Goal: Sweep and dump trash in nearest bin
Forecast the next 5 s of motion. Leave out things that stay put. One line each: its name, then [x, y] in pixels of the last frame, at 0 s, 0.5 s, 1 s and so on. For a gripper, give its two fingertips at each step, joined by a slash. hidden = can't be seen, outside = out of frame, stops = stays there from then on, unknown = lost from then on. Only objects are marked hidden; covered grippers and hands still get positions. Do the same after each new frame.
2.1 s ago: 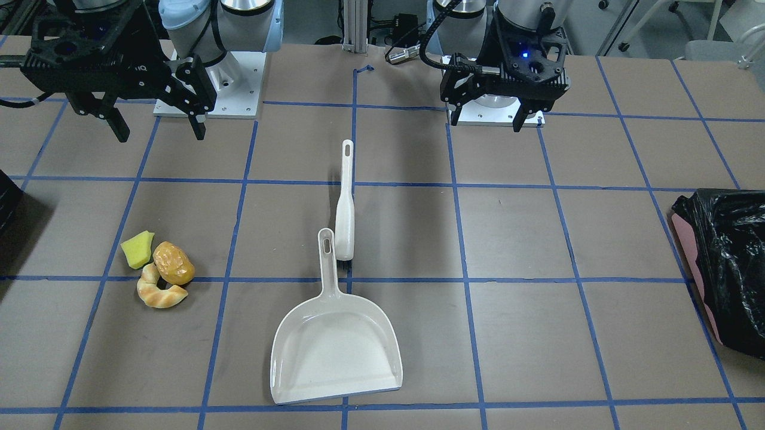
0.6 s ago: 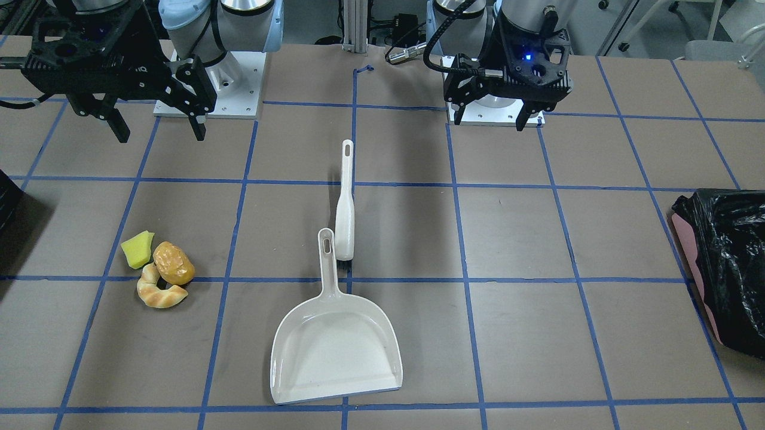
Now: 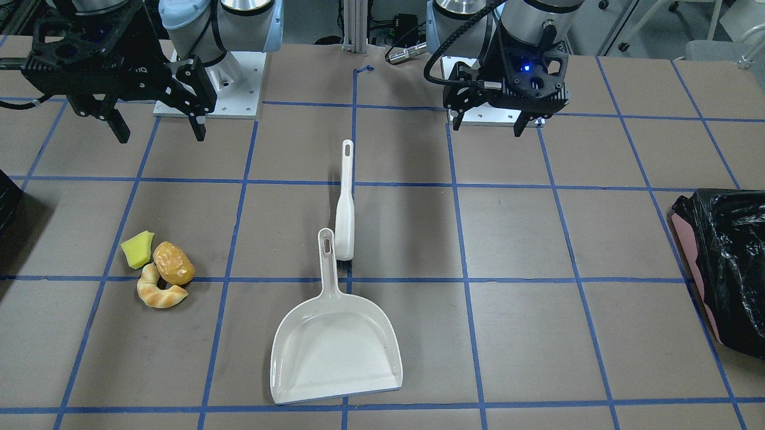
white hand brush: [345, 205] [345, 205] [345, 205] [345, 205] [345, 205] [344, 205] [337, 202] [334, 200] [346, 200] [364, 200] [382, 200]
robot's left gripper: [513, 133]/[457, 128] [482, 140]/[429, 134] [416, 143]/[368, 138] [379, 145]/[337, 138] [367, 154]/[328, 146] [363, 161]/[326, 153] [359, 164]/[329, 157] [350, 163]/[339, 160] [363, 150]/[351, 148] [382, 138]/[371, 137] [397, 145]/[384, 144]
robot's right gripper: [201, 139]/[131, 141] [201, 138]/[131, 140] [200, 137]/[130, 139] [200, 140]/[131, 141] [220, 202]/[160, 204] [282, 255]/[235, 255] [350, 233]/[303, 238] [355, 242]/[313, 248] [346, 242]/[317, 245] [329, 245]/[325, 246] [329, 245]/[320, 246]

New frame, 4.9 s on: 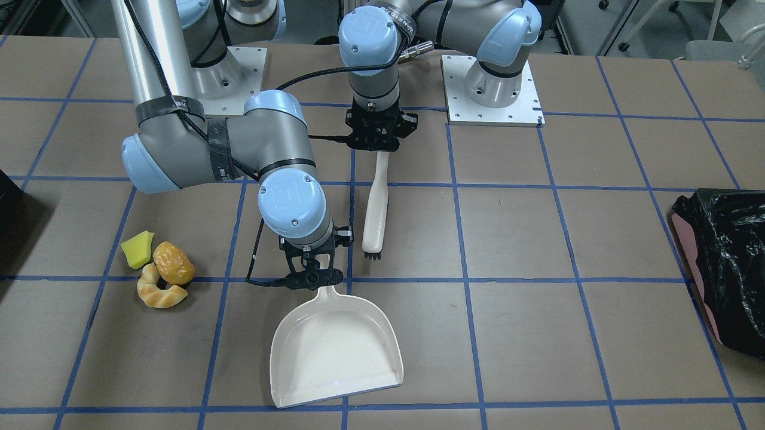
white hand brush: [377, 201] [395, 199] [429, 211] [460, 225] [485, 239] [485, 248] [468, 257] [429, 265] [389, 273] [317, 280] [271, 276]
white dustpan: [335, 334] [335, 334] [335, 334] [334, 334] [330, 332] [294, 307] [234, 278] [142, 245] [51, 212] [42, 233] [47, 237]
robot's left gripper: [392, 143]/[380, 142] [408, 140]/[396, 139] [437, 146]/[424, 146] [471, 159]/[457, 160] [473, 169]/[460, 171] [472, 176]/[459, 178] [467, 186]/[454, 188] [442, 193]/[428, 195] [395, 202]/[381, 202] [327, 215]/[313, 215] [267, 207]/[254, 207]
robot's right gripper: [326, 245]/[322, 246] [342, 243]/[308, 247] [340, 245]/[311, 248] [336, 247]/[316, 249] [332, 247]/[316, 249] [301, 232]/[285, 235] [174, 176]/[157, 186] [24, 147]/[11, 162] outside outside outside

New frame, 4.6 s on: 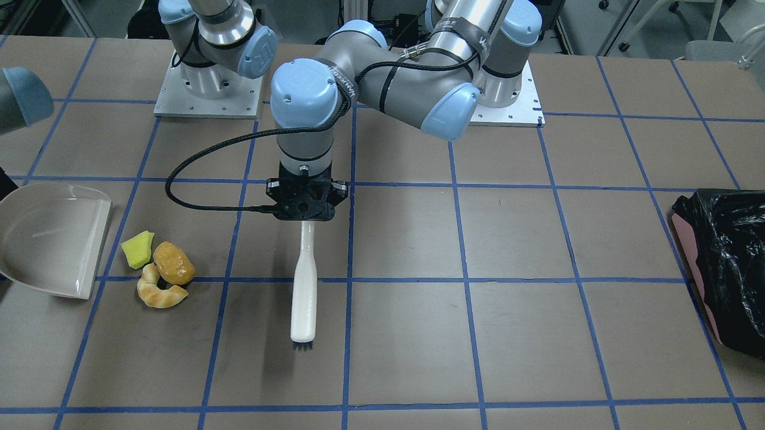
white hand brush: [305, 281] [264, 275] [224, 269] [205, 266] [208, 265] [203, 263] [178, 255] [148, 230] [118, 206] [142, 209] [198, 237]
white dustpan: [42, 237] [48, 237] [53, 237] [57, 237] stops
yellow-green sponge piece: [137, 248] [137, 248] [137, 248] [137, 248] [137, 248] [137, 248] [128, 248] [93, 242] [58, 237] stops
golden-brown bread roll: [173, 263] [173, 263] [173, 263] [173, 263] [173, 263] [170, 261] [154, 254] [121, 240] [89, 227] stops
curved croissant: [159, 289] [159, 289] [159, 289] [159, 289] [159, 289] [157, 289] [145, 287] [116, 279] [88, 272] stops
robot's left gripper: [315, 215]/[301, 214] [260, 205]/[246, 205] [223, 202]/[210, 202] [212, 204]/[198, 204] [220, 203]/[207, 202] [218, 204]/[204, 204] [187, 195]/[174, 195] [144, 171]/[130, 170] [128, 156]/[114, 155] [155, 153]/[141, 153] [208, 183]/[195, 183]

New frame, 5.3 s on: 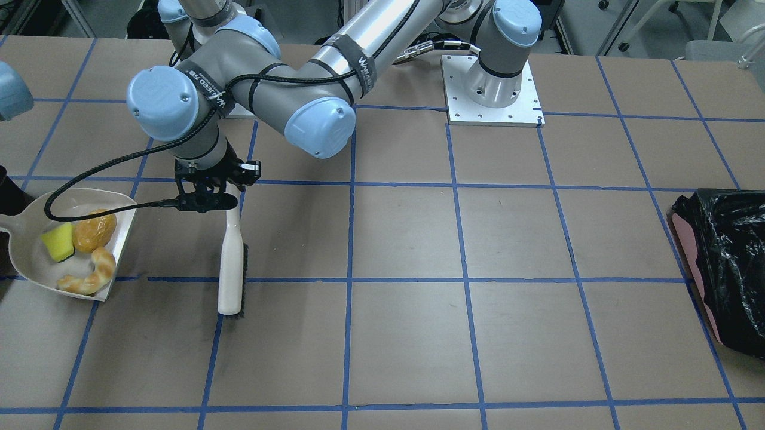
white hand brush: [232, 256] [289, 248] [346, 240] [368, 228] [355, 212] [346, 200] stops
white dustpan: [61, 240] [37, 212] [12, 185] [0, 171] hidden hidden hidden hidden hidden hidden hidden
golden-brown bread roll: [94, 231] [57, 208] [19, 185] [0, 173] hidden hidden hidden hidden hidden hidden hidden
robot's left gripper: [242, 189]/[228, 189] [313, 199]/[298, 200] [365, 177]/[351, 178] [379, 155]/[366, 156] [368, 135]/[355, 135] [361, 147]/[349, 145] stops

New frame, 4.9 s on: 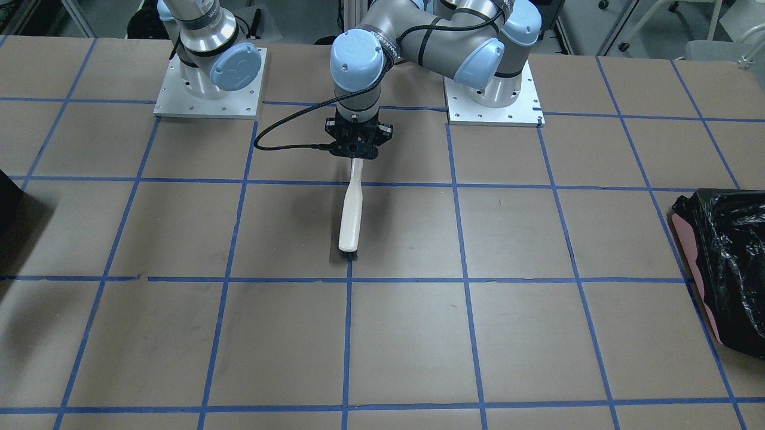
white dustpan: hidden hidden hidden [107, 307] [182, 316] [256, 326] [304, 330] [319, 330] [333, 329] [342, 329] [341, 331]
robot's left gripper: [366, 150]/[354, 148] [364, 150]/[352, 149] [364, 151]/[350, 149] [366, 151]/[349, 149] [382, 159]/[345, 156] [428, 182]/[382, 181] [501, 188]/[448, 189] [534, 176]/[478, 175] [529, 166]/[473, 160] [547, 159]/[490, 151] [551, 160]/[495, 150]
robot's right gripper: outside outside [0, 173]/outside [137, 192]/[115, 192] [181, 203]/[160, 204] [248, 228]/[229, 229] [328, 228]/[311, 230] [343, 226]/[327, 228] [344, 238]/[328, 239] stops

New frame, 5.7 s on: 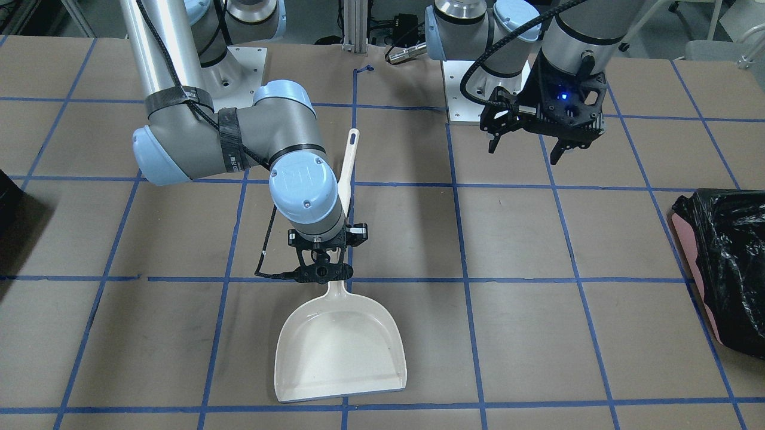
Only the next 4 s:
robot's right gripper: [344, 246]/[328, 247] [352, 246]/[314, 248] [325, 213]/[273, 214] [236, 115]/[175, 117] [213, 91]/[151, 94] [206, 100]/[141, 101] [203, 107]/[137, 106] stops

